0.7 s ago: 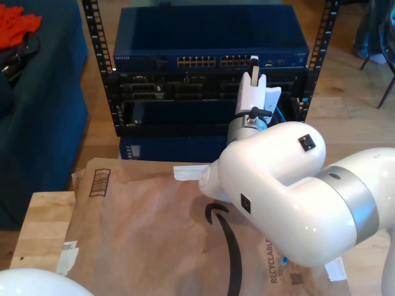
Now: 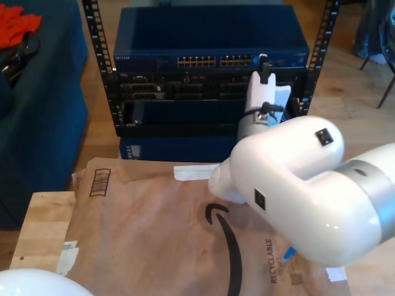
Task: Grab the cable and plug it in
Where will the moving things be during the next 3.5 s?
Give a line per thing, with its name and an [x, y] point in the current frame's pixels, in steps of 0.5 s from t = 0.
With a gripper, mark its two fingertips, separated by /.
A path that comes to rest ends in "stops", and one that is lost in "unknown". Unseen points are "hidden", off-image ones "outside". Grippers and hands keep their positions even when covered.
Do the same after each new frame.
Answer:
robot's right gripper: [262, 61]/[260, 74] [265, 81]/[262, 103] [370, 68]/[364, 107] outside outside outside outside outside

